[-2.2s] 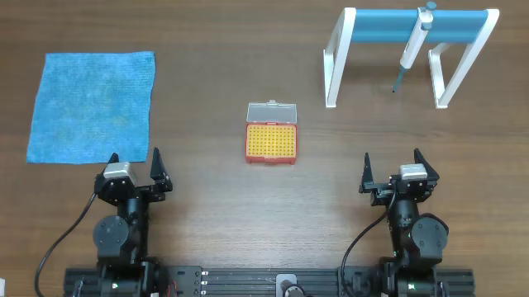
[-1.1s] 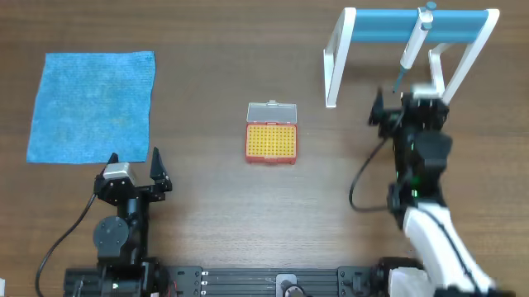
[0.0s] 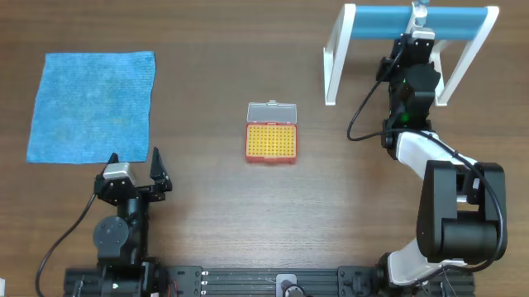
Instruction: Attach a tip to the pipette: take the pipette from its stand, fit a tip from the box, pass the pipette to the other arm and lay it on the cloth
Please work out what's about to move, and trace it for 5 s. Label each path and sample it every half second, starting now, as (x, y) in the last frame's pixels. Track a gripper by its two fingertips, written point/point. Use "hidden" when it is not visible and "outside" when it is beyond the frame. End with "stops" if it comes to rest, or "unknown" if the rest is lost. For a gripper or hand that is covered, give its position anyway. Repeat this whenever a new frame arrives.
white and blue pipette: (413, 40) (381, 46) (267, 85) (279, 124) (269, 108) (270, 108) (270, 109) (269, 109) stops
blue and white pipette stand: (410, 43) (408, 31) stops
right gripper: (403, 36)/(421, 38) (370, 38)/(387, 39) (246, 68)/(261, 64) (266, 112)/(282, 111) (255, 100)/(272, 99) (256, 100)/(273, 99) (256, 101)/(272, 100) stops

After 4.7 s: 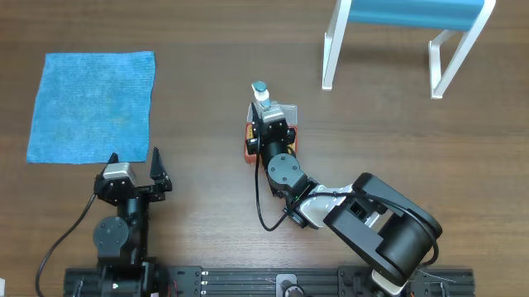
white and blue pipette: (264, 111) (266, 110) (268, 109) (267, 110) (267, 110) (267, 109) (266, 107) (265, 106) (268, 103) (270, 101) (266, 94)
right gripper: (252, 103)/(269, 101) (254, 103)/(270, 101) (255, 103)/(272, 102) (255, 104)/(272, 103) (256, 105)/(272, 104) (256, 105)/(272, 104) (255, 103)/(271, 102) (254, 101)/(270, 101) (256, 97)/(273, 97) (258, 93)/(275, 93) (254, 88)/(271, 88)

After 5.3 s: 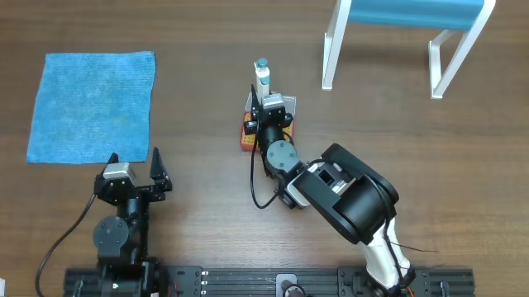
white and blue pipette: (264, 91) (265, 96) (267, 105) (267, 99) (268, 94) (267, 90) (270, 93) (285, 92) (293, 95) (281, 110) (277, 116)
left gripper: (115, 153)/(156, 148) (115, 153)/(156, 148) (115, 153)/(156, 148) (115, 153)/(156, 148) (115, 153)/(156, 148) (115, 153)/(156, 148) (115, 153)/(156, 148) (115, 153)/(156, 148) (115, 153)/(156, 148) (116, 153)/(157, 148) (162, 150)/(180, 158)
right gripper: (252, 84)/(269, 84) (255, 88)/(271, 88) (256, 96)/(272, 96) (257, 91)/(273, 92) (257, 86)/(273, 87) (257, 83)/(273, 85) (256, 80)/(273, 80) (263, 74)/(279, 71) (266, 92)/(280, 83) (254, 112)/(265, 100) (250, 120)/(260, 107)

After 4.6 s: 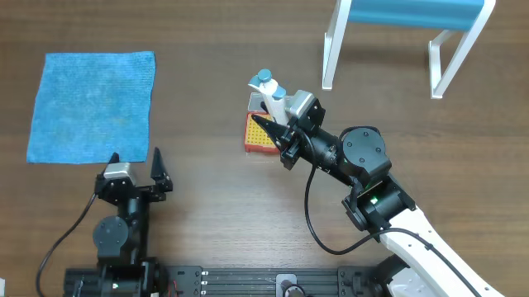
white and blue pipette: (279, 113) (276, 116) (272, 125) (267, 133) (267, 128) (213, 98) (133, 84) (72, 79) (90, 94) (85, 99) (85, 97)
yellow pipette tip: hidden hidden hidden hidden hidden (243, 160) (165, 154) (87, 148) hidden hidden hidden
left gripper: (116, 153)/(157, 148) (174, 149)/(186, 161) (221, 133)/(228, 157) (269, 117)/(271, 153) (276, 117)/(279, 136) (213, 89)/(221, 91) (129, 75)/(139, 73) (65, 70)/(78, 69) (83, 82)/(99, 82) (69, 83)/(107, 83) (58, 79)/(103, 78)
right gripper: (251, 116)/(262, 103) (250, 121)/(260, 108) (244, 134)/(252, 120) (239, 147)/(245, 132) (235, 159)/(249, 115) (294, 132)/(311, 93) (306, 130)/(323, 96) (298, 135)/(316, 103) (274, 129)/(298, 102) (266, 111)/(294, 77) (323, 111)/(366, 91)

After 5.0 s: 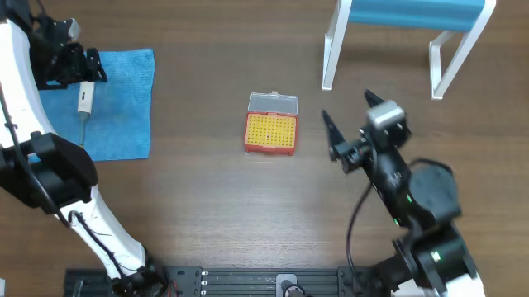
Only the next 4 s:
left gripper: (58, 79)/(103, 78) (51, 73)/(116, 71) (93, 167)/(146, 167) (104, 191)/(155, 190) (127, 204)/(171, 201) (136, 181)/(177, 179) (134, 162)/(175, 161) stops
right gripper: (323, 111)/(366, 91) (357, 144)/(408, 130) (369, 191)/(420, 176) (373, 202)/(423, 188) (374, 203)/(424, 189) (374, 203)/(424, 189) (374, 203)/(424, 189) (366, 161)/(413, 153) (366, 152)/(411, 148)

